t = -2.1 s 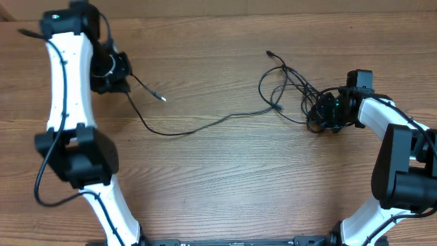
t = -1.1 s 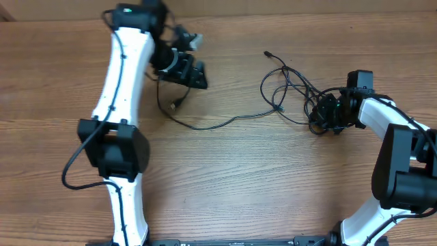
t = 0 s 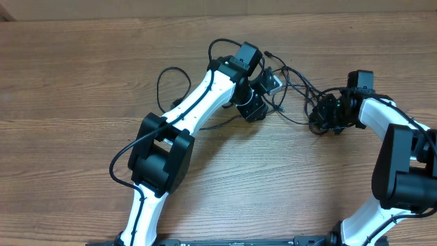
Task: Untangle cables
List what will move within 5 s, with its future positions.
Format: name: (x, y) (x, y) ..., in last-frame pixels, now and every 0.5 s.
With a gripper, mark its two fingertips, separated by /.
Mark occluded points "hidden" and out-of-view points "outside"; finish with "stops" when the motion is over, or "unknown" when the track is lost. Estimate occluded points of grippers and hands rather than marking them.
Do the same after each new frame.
thin black cable: (215, 107) (215, 107) (215, 107) (215, 106) (216, 105) (216, 98) (197, 81) (170, 84) (147, 104) (132, 115) (133, 118)
robot's left gripper: (254, 106)/(263, 118) (258, 101)/(267, 115) (262, 111)/(271, 125) (264, 115)/(269, 122) (264, 120)/(264, 120) (241, 113)/(241, 113) (206, 59)/(206, 59) (158, 50)/(158, 50) (128, 70)/(129, 70) (96, 105)/(96, 105) (87, 113)/(101, 100)

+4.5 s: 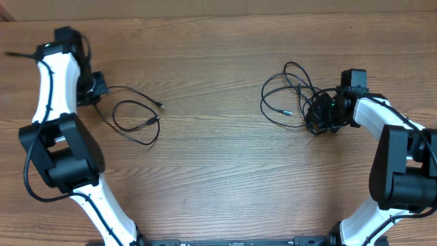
thin black cable: (132, 115) (133, 118) (135, 122) (135, 122) (120, 123) (97, 124) (71, 131) (67, 131) stops
robot's left gripper: (96, 105)/(96, 105) (87, 113)/(101, 100) (133, 98)/(148, 93) (133, 98)/(144, 93) (147, 107)/(152, 103) (119, 109)/(119, 109) (88, 116)/(91, 114) (90, 124)/(104, 109) (110, 94)/(128, 80) (139, 89)/(167, 75) (142, 90)/(171, 76)
robot's right gripper: (309, 117)/(309, 117) (309, 117)/(309, 117) (300, 104)/(314, 119) (298, 99)/(317, 120) stops

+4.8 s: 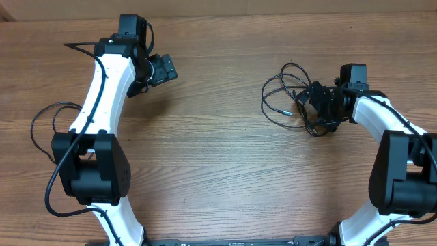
robot's right gripper: (299, 99)/(318, 120) (299, 99)/(319, 120) (300, 99)/(319, 120) (300, 99)/(319, 120) (302, 88)/(320, 108) (299, 114)/(299, 114) (309, 99)/(316, 106) (308, 101)/(328, 121) (307, 109)/(320, 123) (309, 96)/(330, 117) (334, 99)/(345, 115)

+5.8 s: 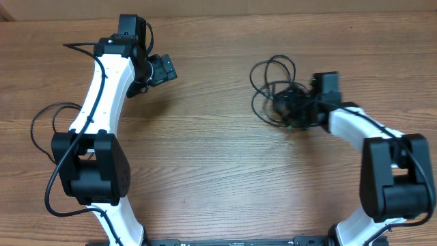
black cable with silver plug: (279, 99) (264, 103) (257, 106) (257, 106) (261, 105) (262, 105) (262, 105) (262, 105) (262, 105) (262, 106) (263, 108)
thick black cable: (280, 90) (269, 91) (263, 93) (263, 94) (266, 93) (267, 92) stops
robot's left gripper: (142, 90)/(171, 76) (142, 90)/(171, 76) (142, 90)/(171, 76) (142, 90)/(171, 76) (142, 90)/(171, 76) (178, 88)/(205, 81) (228, 89)/(253, 89) (241, 89)/(267, 89) (247, 91)/(271, 92) (253, 97)/(269, 97) (253, 107)/(253, 107)
robot's right gripper: (274, 98)/(289, 113) (243, 105)/(261, 117) (225, 110)/(244, 120) (228, 108)/(247, 118) (254, 100)/(268, 112) (282, 102)/(295, 117) (289, 105)/(300, 119) (279, 107)/(286, 114) (282, 109)/(284, 112) (283, 111)/(284, 112) (285, 112)/(285, 112)

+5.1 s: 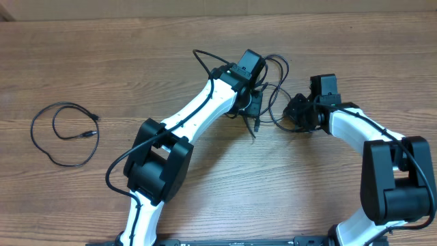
black cable with silver plug: (264, 108) (263, 109) (263, 109) (259, 101) (248, 96) (236, 97) (230, 101) (230, 107) stops
thick black cable: (270, 94) (271, 94) (271, 94) (271, 90) (267, 93) (267, 102) (273, 108) (277, 110) stops
robot's left gripper: (249, 110)/(249, 110) (244, 111)/(244, 111) (242, 115)/(242, 115) (237, 91)/(237, 91) (195, 72)/(195, 72) (158, 74)/(158, 74) (150, 83)/(150, 83) (149, 93)/(149, 93) (150, 99)/(161, 94) (168, 97)/(194, 94) (216, 103)/(240, 108)
robot's right gripper: (286, 113)/(286, 113) (289, 115)/(289, 115) (291, 117)/(291, 117) (293, 117)/(293, 117) (295, 118)/(295, 118) (305, 120)/(305, 120) (316, 126)/(316, 126) (321, 126)/(322, 127) (314, 112)/(331, 130) (311, 111)/(330, 128) (308, 116)/(318, 126)

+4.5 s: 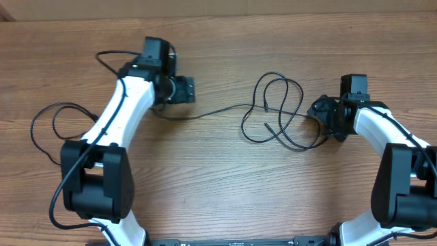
thick black cable: (279, 112) (279, 112) (277, 111) (275, 110) (274, 109) (273, 109) (273, 108) (273, 108) (272, 108) (272, 108) (266, 105)
robot's left gripper: (168, 97)/(194, 94) (216, 103)/(240, 108) (228, 112)/(251, 117) (233, 118)/(245, 120) (232, 119)/(245, 121) (233, 119)/(244, 121) (232, 123)/(239, 125) (234, 119)/(237, 119) (234, 119)/(235, 119) (235, 119)/(235, 119) (229, 106)/(229, 106)
robot's right gripper: (311, 111)/(330, 128) (308, 116)/(318, 126) (306, 120)/(317, 130) (292, 123)/(304, 132) (286, 124)/(299, 132) (286, 122)/(299, 130) (288, 122)/(298, 128) (288, 122)/(298, 128) (288, 122)/(298, 128) (289, 123)/(296, 127) (292, 126)/(292, 126)

